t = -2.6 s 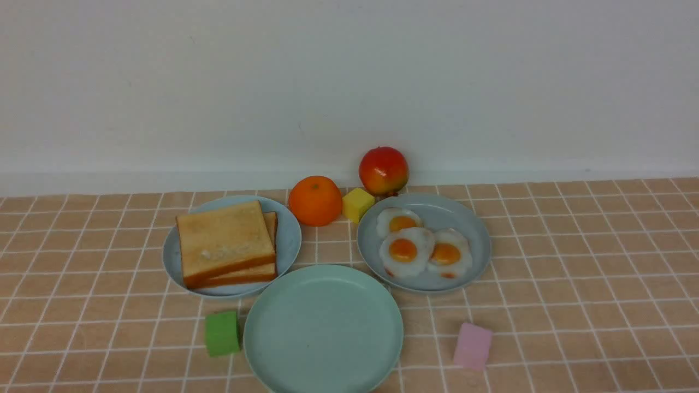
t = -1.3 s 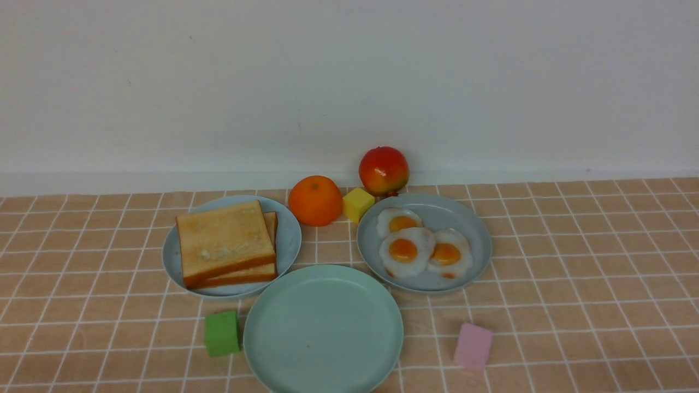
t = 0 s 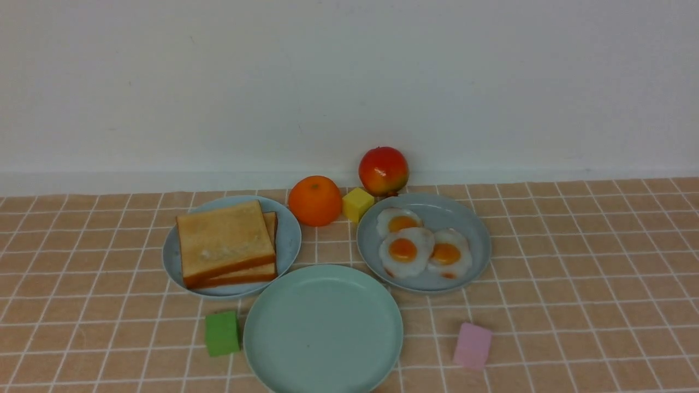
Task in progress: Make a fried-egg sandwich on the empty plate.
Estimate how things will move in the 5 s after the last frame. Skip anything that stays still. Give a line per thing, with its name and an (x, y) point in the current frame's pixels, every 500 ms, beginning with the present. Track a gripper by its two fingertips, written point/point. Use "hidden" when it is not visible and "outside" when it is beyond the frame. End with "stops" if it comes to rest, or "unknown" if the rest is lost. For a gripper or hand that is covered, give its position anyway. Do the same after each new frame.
toast slice: (225, 243) (225, 243) (225, 243) (225, 243) (230, 242) (224, 226) (273, 254) (329, 305) (333, 330) (334, 337) (334, 337)
robot's left gripper: outside (5, 126)/(28, 107) (127, 238)/(146, 223) (166, 243)/(185, 235) (184, 255)/(202, 249) (197, 253)/(198, 253) (238, 202)/(238, 202) (285, 314)/(286, 314) (283, 332)/(300, 327) (271, 260)/(298, 259) (258, 262)/(258, 262)
robot's right gripper: outside outside (692, 296)/outside (576, 338)/(599, 337) (559, 333)/(580, 332) (556, 331)/(578, 330) (554, 312)/(575, 311) (553, 303)/(574, 300) (554, 267)/(575, 264) (498, 166)/(521, 166) (462, 183)/(484, 187)

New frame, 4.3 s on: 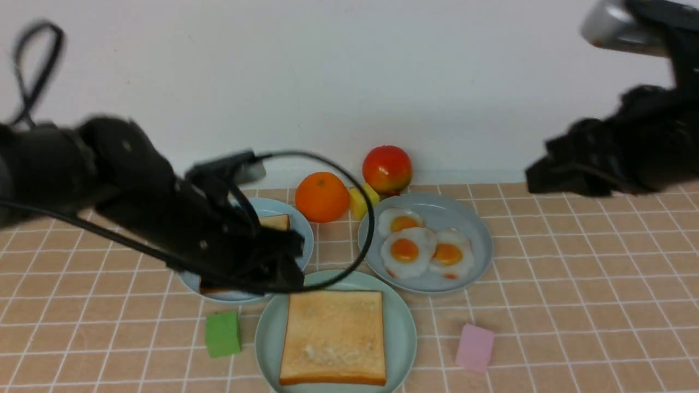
fried egg: (406, 252) (406, 252) (406, 252) (405, 253) (401, 254) (398, 233) (370, 244) (339, 290) (329, 320) (335, 327) (336, 330)
robot's left gripper: (269, 288)/(301, 285) (262, 275)/(262, 275) (256, 238)/(256, 238) (251, 241)/(251, 241) (250, 241)/(250, 241) (248, 242)/(249, 242) (244, 242)/(246, 243) (243, 242)/(246, 243) (243, 242)/(247, 244) (210, 249)/(220, 247) (193, 245)/(218, 236)
robot's right gripper: (528, 182)/(550, 181) (487, 169)/(511, 174) (437, 204)/(457, 209) (417, 231)/(436, 237) (415, 235)/(429, 240) (421, 227)/(424, 228) (412, 169)/(415, 170) (355, 283)/(358, 284) (348, 288)/(362, 289) (450, 202)/(480, 197) (519, 224)/(545, 202)

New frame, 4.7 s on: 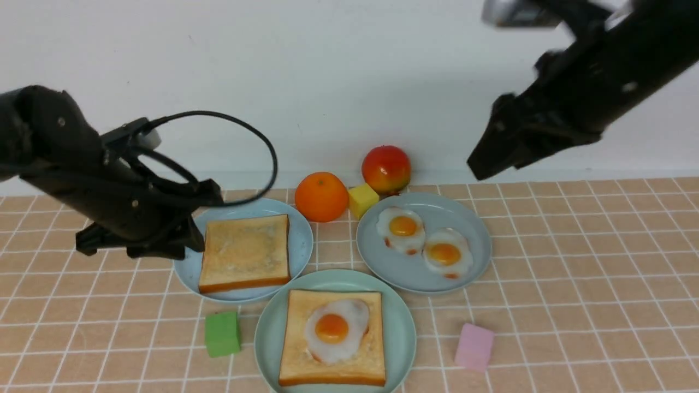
toast slice: (246, 253) (246, 253) (242, 234) (258, 216) (332, 293) (337, 319) stops
robot's left gripper: (187, 250)/(203, 244) (193, 252)/(218, 243) (209, 255)/(209, 254) (200, 173)/(200, 173) (296, 291)/(296, 291) (291, 308)/(300, 306) (273, 322)/(301, 317) (239, 301)/(252, 300) outside outside outside
robot's right gripper: (477, 169)/(509, 160) (568, 244)/(577, 234) (606, 257)/(606, 257) (605, 255)/(606, 254) (606, 240)/(608, 238) (606, 239)/(609, 235) (667, 260)/(674, 256) outside outside stops

